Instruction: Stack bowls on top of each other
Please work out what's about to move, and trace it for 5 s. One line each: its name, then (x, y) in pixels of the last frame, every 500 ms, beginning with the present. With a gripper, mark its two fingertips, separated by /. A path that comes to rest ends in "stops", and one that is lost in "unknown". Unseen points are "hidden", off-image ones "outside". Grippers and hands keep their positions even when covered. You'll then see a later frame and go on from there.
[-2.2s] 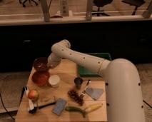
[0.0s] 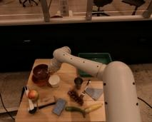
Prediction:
dark maroon bowl: (41, 72) (42, 72) (43, 72) (41, 72) (39, 72) (38, 72) (39, 73) (40, 76) stops
robot's right gripper: (50, 75)/(48, 75) (51, 76)/(49, 75) (51, 76)/(50, 75) (50, 75)/(48, 74) (48, 75)/(46, 74) (50, 75)/(42, 73) (53, 76)/(39, 72) (54, 76)/(39, 72) (54, 75)/(40, 72) (54, 75)/(40, 71) (55, 74)/(41, 70)

